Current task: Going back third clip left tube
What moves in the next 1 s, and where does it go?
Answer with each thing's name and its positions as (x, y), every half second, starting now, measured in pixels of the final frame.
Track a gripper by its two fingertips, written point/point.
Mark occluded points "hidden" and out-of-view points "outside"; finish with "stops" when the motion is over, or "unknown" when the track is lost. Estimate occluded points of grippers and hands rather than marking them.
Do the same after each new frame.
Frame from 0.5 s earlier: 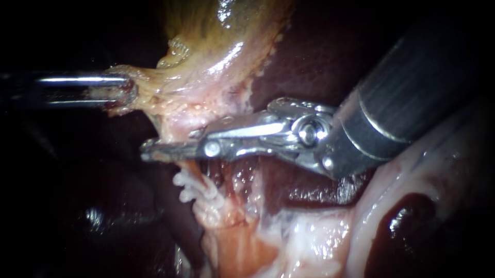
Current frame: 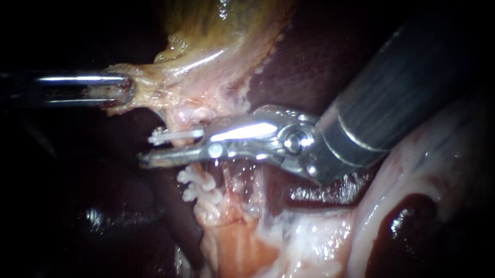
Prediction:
right gripper: (153, 138)/(140, 161) (184, 124)/(180, 159) (270, 131)/(270, 179)

